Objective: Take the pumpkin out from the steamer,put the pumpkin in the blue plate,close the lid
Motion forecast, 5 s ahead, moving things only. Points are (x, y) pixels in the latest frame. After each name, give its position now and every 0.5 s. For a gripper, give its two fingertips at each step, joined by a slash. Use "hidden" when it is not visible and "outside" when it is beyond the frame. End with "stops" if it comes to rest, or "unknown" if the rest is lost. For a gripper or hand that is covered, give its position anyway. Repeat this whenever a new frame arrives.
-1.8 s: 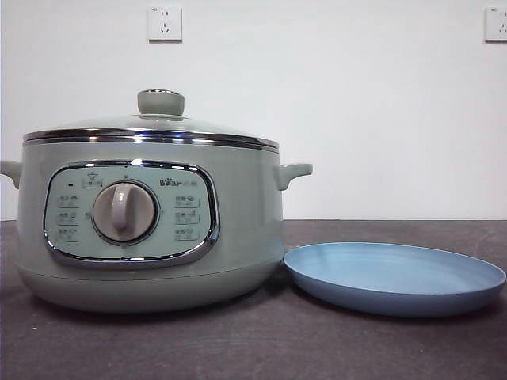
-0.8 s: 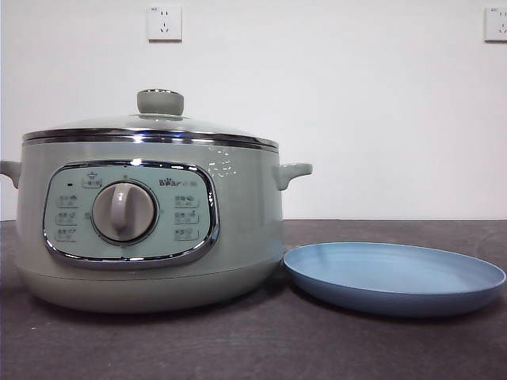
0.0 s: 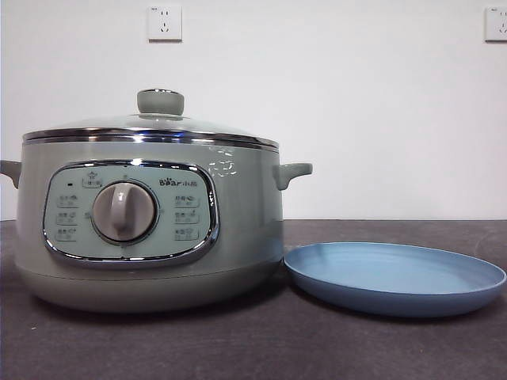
glass steamer lid: (152, 127) (152, 127) (152, 127) (152, 127) (152, 127) (152, 127) (152, 127) (128, 69) (114, 35) hidden hidden
left gripper: outside outside (67, 28)/(109, 2) (105, 77)/(151, 60) (135, 114)/(184, 103) (142, 112)/(182, 104) (145, 112)/(181, 106) (116, 45)/(151, 40) (99, 6)/(134, 2) outside outside
right gripper: outside outside outside outside outside outside outside outside (368, 4)/(398, 44) (218, 38)/(274, 88) (133, 127)/(204, 157)

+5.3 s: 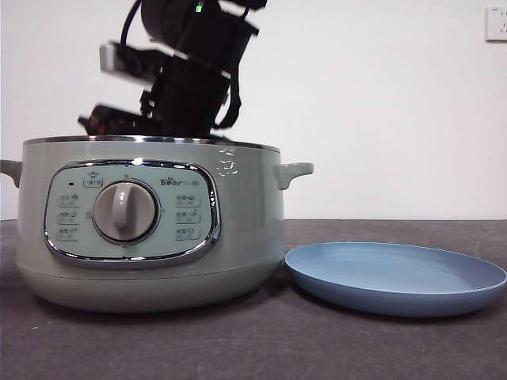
glass steamer lid: hidden hidden hidden (70, 4) (71, 8) (103, 49) (137, 101) (151, 124) stops
small orange pumpkin: hidden hidden (401, 114) (398, 217) (396, 257) stops
left gripper: outside outside outside outside outside (115, 40)/(153, 41) (131, 77)/(168, 75) (142, 109)/(188, 100) (126, 75)/(184, 64) (100, 6)/(158, 0) outside
right gripper: (111, 207)/(182, 220) (235, 148)/(298, 143) (360, 128)/(428, 111) (355, 227)/(427, 215) (349, 262)/(426, 252) (351, 156)/(429, 161) (368, 69)/(446, 85) (379, 50)/(458, 68) (389, 40)/(455, 56) (418, 13)/(449, 31) (440, 0)/(449, 38)

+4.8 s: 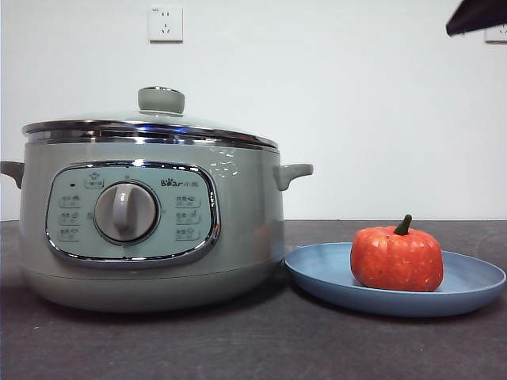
right gripper: (436, 0)/(448, 32) (447, 0)/(451, 48) (452, 0)/(452, 54) (452, 0)/(452, 54) (452, 0)/(452, 54) (452, 0)/(452, 54) (452, 0)/(452, 54) (452, 0)/(452, 54) outside outside outside

